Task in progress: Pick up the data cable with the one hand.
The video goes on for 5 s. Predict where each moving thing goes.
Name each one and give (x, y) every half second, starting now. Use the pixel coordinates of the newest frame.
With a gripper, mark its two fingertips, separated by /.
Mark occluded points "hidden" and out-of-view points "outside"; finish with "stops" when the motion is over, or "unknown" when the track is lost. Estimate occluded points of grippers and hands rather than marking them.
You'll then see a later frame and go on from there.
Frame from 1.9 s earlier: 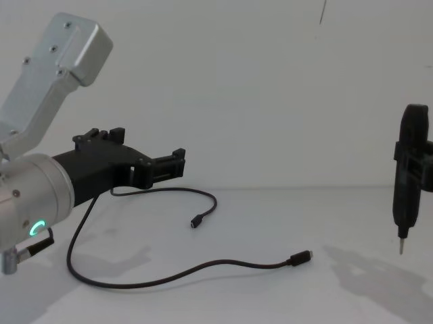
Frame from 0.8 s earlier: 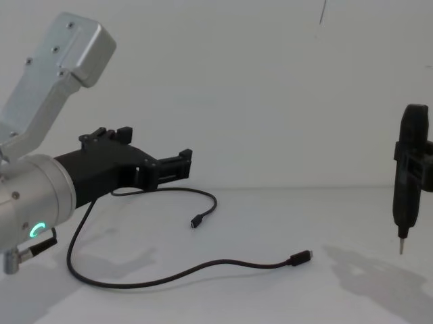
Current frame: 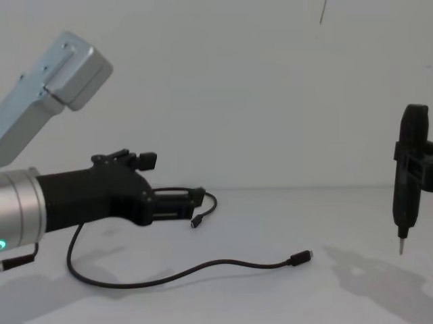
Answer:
black data cable: (170, 243) (170, 243) (170, 243) (170, 243) (170, 243) (168, 241) (167, 240) (166, 232) (165, 222) (164, 217) (170, 224)
left gripper: (153, 161)/(201, 196) (165, 189)/(206, 225) (180, 207)/(219, 242) (196, 224)/(231, 259) (210, 240)/(241, 272) (220, 246)/(238, 267) (229, 253)/(235, 262) (225, 234)/(229, 240) (217, 209)/(221, 215) (210, 192)/(214, 198) (217, 203)/(221, 210)

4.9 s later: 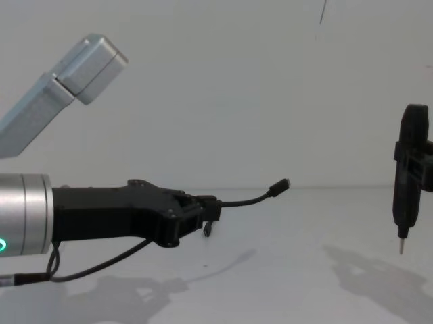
black data cable: (168, 224) (179, 223) (186, 223) stops
black electric screwdriver: (410, 171) (410, 171) (405, 156) (394, 128) (381, 97) (371, 76) (366, 78) (365, 85) (364, 88) (358, 90) (353, 91)
left gripper: (214, 204)/(219, 211) (229, 200)/(233, 207) (237, 199)/(241, 206) stops
right gripper: (398, 151)/(413, 148) (398, 151)/(413, 148) (395, 136)/(411, 134) (387, 106)/(402, 106) (374, 74)/(389, 75) (363, 52)/(378, 55) (359, 54)/(374, 57) (358, 62)/(373, 64) (357, 65)/(372, 67) (351, 67)/(367, 69) (345, 68)/(361, 70)

